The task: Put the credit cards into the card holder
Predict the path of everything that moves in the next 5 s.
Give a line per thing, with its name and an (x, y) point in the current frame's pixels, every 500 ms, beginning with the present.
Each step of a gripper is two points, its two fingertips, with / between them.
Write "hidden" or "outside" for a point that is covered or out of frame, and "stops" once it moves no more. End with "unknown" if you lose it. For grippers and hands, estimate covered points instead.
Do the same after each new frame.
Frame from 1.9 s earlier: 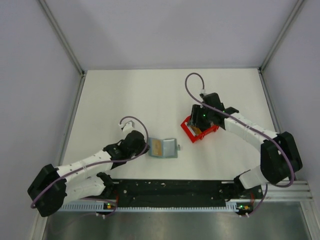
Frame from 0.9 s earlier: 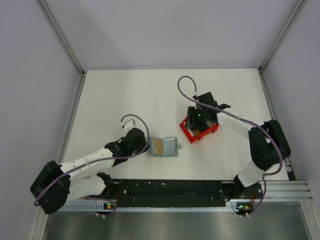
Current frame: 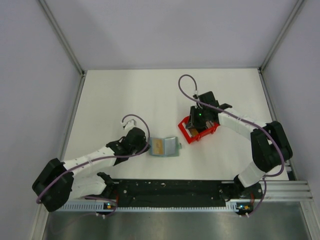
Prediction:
gold credit card: (193, 130) (190, 129) (190, 129) (190, 128) (191, 127) (189, 127) (186, 125) (184, 122) (169, 134) (160, 138) (158, 136)
robot's right gripper: (187, 127)/(188, 127) (189, 126)/(190, 126) (189, 127)/(190, 127) (190, 128)/(190, 128) (194, 124)/(194, 124) (189, 127)/(189, 127) (186, 126)/(186, 126) (185, 120)/(185, 120) (169, 135)/(169, 135) (160, 137)/(160, 137) (158, 134)/(158, 134)

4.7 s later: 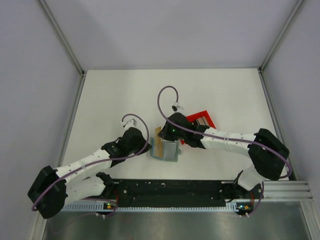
robot's right gripper: (159, 135)/(159, 135) (157, 135)/(157, 135) (158, 135)/(158, 135) (160, 136)/(160, 136) (163, 137)/(163, 137) (160, 132)/(160, 132) (159, 136)/(159, 136) (158, 137)/(158, 137) (159, 139)/(159, 139) (161, 139)/(161, 139) (167, 141)/(167, 141)

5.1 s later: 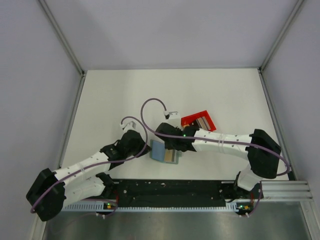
gold credit card: hidden (169, 151) (167, 152) (167, 153) (166, 154) (166, 154) (166, 154) (165, 153) (163, 153) (160, 154) (160, 155)
robot's left gripper: (150, 148)/(150, 148) (148, 155)/(148, 155) stops
robot's right gripper: (169, 143)/(169, 143) (169, 148)/(169, 148) (166, 151)/(166, 151) (167, 152)/(167, 152) (167, 152)/(167, 152) (167, 152)/(167, 152) (167, 151)/(167, 151) (165, 152)/(165, 152) (164, 152)/(164, 152) (160, 153)/(161, 153) (164, 153)/(168, 154)

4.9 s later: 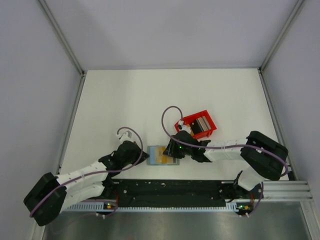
robot's left gripper: (148, 155)/(148, 155) (148, 155)/(148, 155) (148, 155)/(148, 155) (147, 154)/(147, 154) (147, 155)/(147, 155) (146, 155)/(146, 155) (142, 156)/(145, 155) (134, 148)/(148, 142) (148, 134)/(163, 131) (160, 135)/(174, 133) (162, 135)/(173, 133)
robot's right gripper: (164, 153)/(167, 154) (160, 155)/(163, 156) (159, 157)/(162, 157) (158, 157)/(160, 157) (157, 157)/(159, 157) (156, 156)/(158, 156) (160, 147)/(164, 147) (175, 132)/(181, 132) (185, 126)/(192, 127) (180, 127)/(187, 128) (178, 129)/(184, 130)

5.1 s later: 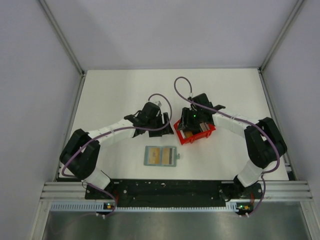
robot's left gripper: (162, 135)/(173, 133) (161, 136)/(172, 133) (161, 136)/(171, 134) (161, 137)/(171, 134) (161, 137)/(171, 134) (161, 137)/(171, 135) (161, 138)/(171, 136) (161, 139)/(171, 137) (162, 138)/(172, 135) (165, 138)/(174, 136) (167, 139)/(171, 138)
robot's right gripper: (178, 129)/(184, 130) (179, 129)/(181, 130) (181, 128)/(182, 129) (182, 128)/(185, 128) (179, 127)/(184, 129) (179, 129)/(184, 130) (183, 130)/(187, 131) (186, 129)/(191, 130) (180, 130)/(190, 131) (176, 130)/(184, 131) (178, 128)/(187, 130)

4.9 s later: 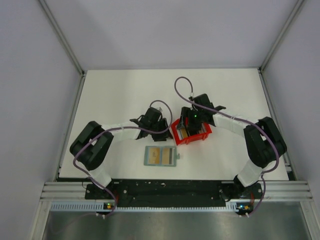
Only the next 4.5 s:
robot's left gripper: (166, 139)/(172, 137) (172, 138)/(172, 138) (173, 137)/(173, 137) (174, 137)/(174, 137) (173, 138)/(173, 138) (173, 137)/(173, 137) (171, 136)/(171, 136) (172, 136)/(172, 136) (170, 138)/(170, 138) (173, 135)/(173, 135)
robot's right gripper: (177, 128)/(187, 130) (176, 130)/(185, 132) (173, 127)/(181, 129) (177, 129)/(186, 130) (173, 128)/(182, 129) (174, 128)/(184, 127) (187, 123)/(197, 122) (188, 125)/(195, 124) (184, 126)/(189, 125) (177, 131)/(182, 130)

